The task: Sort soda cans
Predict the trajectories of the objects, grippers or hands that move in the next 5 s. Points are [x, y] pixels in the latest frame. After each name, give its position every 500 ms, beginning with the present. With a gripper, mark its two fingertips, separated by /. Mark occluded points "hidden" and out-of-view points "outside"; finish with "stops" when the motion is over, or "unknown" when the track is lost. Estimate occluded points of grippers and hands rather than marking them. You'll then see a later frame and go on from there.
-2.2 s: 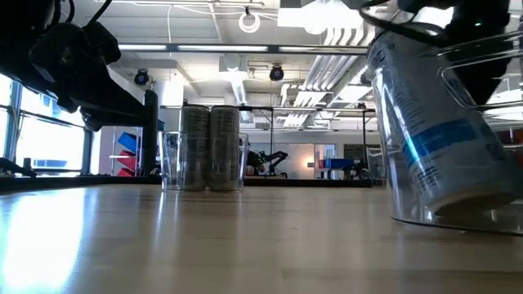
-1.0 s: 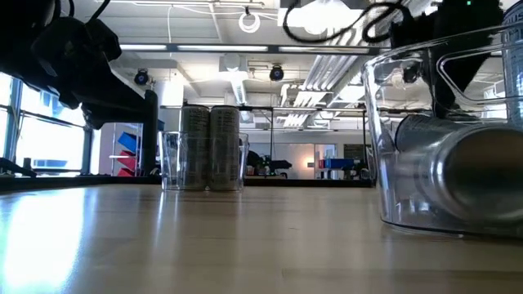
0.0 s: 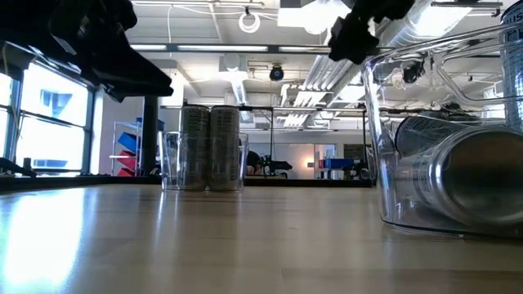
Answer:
clear plastic bin: [490, 133] [490, 133] [490, 133] [489, 133] [488, 133] [487, 133] [485, 133] [484, 133] [481, 134] [470, 135] [470, 135]
white and blue Celsius can: [466, 170] [466, 170] [465, 170] [465, 170] [465, 170] [466, 170] [465, 170] [464, 170] [461, 171] [451, 172] [451, 172]
white and blue Celsius can: [443, 146] [443, 146] [442, 147] [440, 148] [438, 150] [436, 152] [434, 153] [433, 152] [431, 154] [421, 145] [419, 105]
white and blue Celsius can: [521, 109] [521, 109] [521, 109] [521, 109] [521, 109] [521, 109] [521, 109] [521, 109] [518, 111] [498, 114] [498, 114]
robot's left gripper: [173, 92]/[171, 84] [202, 77]/[202, 70] [250, 90]/[250, 85] [261, 88]/[258, 82] [264, 77]/[260, 72] stops
robot's right gripper: [353, 19]/[333, 60] [398, 51]/[401, 75] [429, 107]/[450, 114] [421, 131]/[446, 135] [411, 144]/[436, 145] [409, 146]/[431, 148] [396, 146]/[419, 149] [393, 147]/[421, 151] [393, 167]/[419, 164] [377, 148]/[398, 147] [379, 95]/[401, 99]

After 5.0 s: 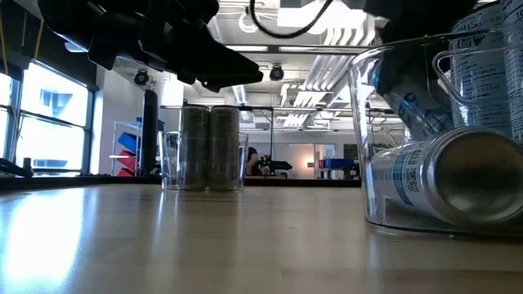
white and blue Celsius can: [451, 172] [451, 172] [450, 173] [449, 173] [448, 173] [448, 173] [448, 173] [448, 173] [448, 173] [448, 173] [436, 174]
white and blue Celsius can: [419, 105] [441, 96] [450, 102] [456, 111] [461, 121] hidden hidden hidden hidden hidden hidden
white and blue Celsius can: [498, 114] [498, 114] [492, 114] [485, 115] [479, 117] [482, 118] [485, 118] [485, 118] [485, 118] [485, 118] [475, 121]
robot's left gripper: [263, 78]/[260, 72] [263, 78]/[260, 72] [265, 73]/[262, 67] [265, 73]/[262, 67] [265, 74]/[262, 67] [265, 74]/[262, 67] [269, 69]/[266, 61] [334, 58]/[331, 54] [387, 101]/[378, 95] [390, 124]/[389, 116] [394, 153]/[397, 151]
robot's right gripper: [379, 95]/[401, 99] [398, 37]/[414, 47] [423, 67]/[436, 83] [429, 74]/[444, 92] [440, 97]/[455, 107] [450, 83]/[464, 93] [472, 14]/[479, 30] outside outside outside outside

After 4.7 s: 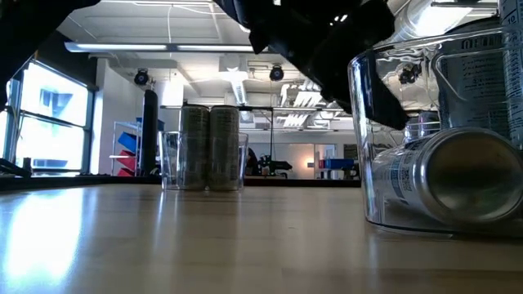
clear plastic bin: [470, 135] [454, 136] [424, 136] [394, 136] [365, 137] [340, 137] [325, 139] [309, 140] [294, 141] stops
white and blue Celsius can: [448, 173] [428, 174] [386, 173] [343, 172] [322, 174] [302, 174] [284, 174] [265, 173] [247, 173] stops
white and blue Celsius can: [485, 118] [468, 123] [433, 124] [397, 126] [379, 127] [365, 128] hidden hidden hidden hidden hidden
white and blue Celsius can: [521, 100] [520, 101] [487, 101] [454, 101] [422, 102] [391, 104] [373, 106] [356, 108] [339, 109] [342, 107] [343, 106]
robot's left gripper: [400, 132]/[402, 127] [391, 161]/[392, 158] [373, 174]/[373, 168] [325, 168]/[322, 156] [310, 155]/[307, 143] [312, 151]/[314, 146] [312, 162]/[316, 158] [307, 171]/[310, 167] [291, 163]/[291, 153] [287, 144]/[285, 128] [286, 118]/[282, 99]

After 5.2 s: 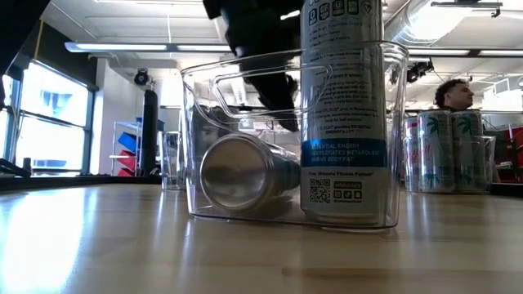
clear plastic bin: [295, 139] [293, 138] [290, 138] [280, 138] [257, 137] [254, 137] [252, 137] [248, 138] [244, 138] stops
white and blue Celsius can: [249, 172] [246, 173] [243, 173] [234, 173] [215, 173] [217, 173] [220, 172] [216, 173] [208, 173] [201, 172] [195, 173]
white and blue Celsius can: [343, 106] [342, 106] [339, 105] [328, 104] [307, 101] [305, 101] [303, 102] [301, 104] [297, 106] [294, 107] [302, 102]
robot's left gripper: [294, 131]/[289, 121] [290, 167]/[285, 155] [292, 167]/[289, 153] [285, 180]/[280, 166] [269, 151]/[261, 137] [268, 130]/[255, 119] [282, 146]/[280, 147] [267, 167]/[267, 167] [265, 162]/[265, 162] [245, 176]/[245, 176] [238, 165]/[238, 165]

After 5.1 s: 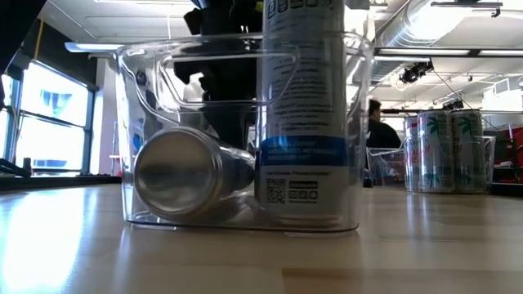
clear plastic bin: [244, 135] [257, 129] [261, 127] stops
white and blue Celsius can: hidden hidden hidden hidden hidden hidden hidden hidden hidden [410, 112] [408, 132]
white and blue Celsius can: [288, 127] [294, 122] stops
white and blue Celsius can: [303, 101] [329, 90] [336, 87] stops
robot's left gripper: [237, 162]/[237, 162] [230, 149]/[230, 149] [237, 93]/[237, 93] [196, 55]/[196, 55] [168, 81]/[168, 81] [170, 82]/[170, 82] [171, 81]/[171, 81] [172, 80]/[172, 80] [172, 80]/[172, 80] [176, 73]/[176, 73] [180, 66]/[180, 66]
robot's right gripper: outside outside outside outside/[292, 6] [295, 50]/[286, 66] [295, 66]/[284, 81] [302, 74]/[291, 89] [298, 88]/[290, 98] outside/[340, 3] [401, 78]/[402, 87] [401, 102]/[402, 109]

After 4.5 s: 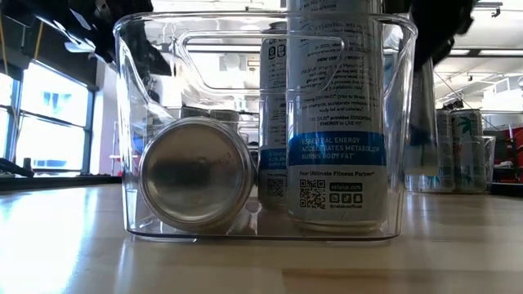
white and blue Celsius can: [410, 112] [408, 132] [407, 140] stops
white and blue Celsius can: [293, 120] [293, 120] [293, 120] [293, 120] [293, 120] [295, 121] [300, 114] [360, 33] [456, 56] [500, 122] [496, 123]
robot's left gripper: [176, 73]/[176, 73] [180, 66]/[180, 66] [181, 64]/[181, 64] [180, 67]/[180, 67] [178, 69]/[178, 69] [178, 69]/[178, 69] [178, 70]/[178, 70] [178, 69]/[178, 69] [179, 69]/[179, 69] [182, 64]/[182, 64] [182, 64]/[182, 64]
robot's right gripper: [401, 78]/[402, 87] [401, 102]/[402, 109] [398, 99]/[400, 109] [368, 21]/[369, 47] outside/[275, 19] [270, 35]/[267, 73] [276, 62]/[272, 89] outside/[304, 0] outside/[448, 18] [479, 74]/[469, 90] outside/[453, 42]

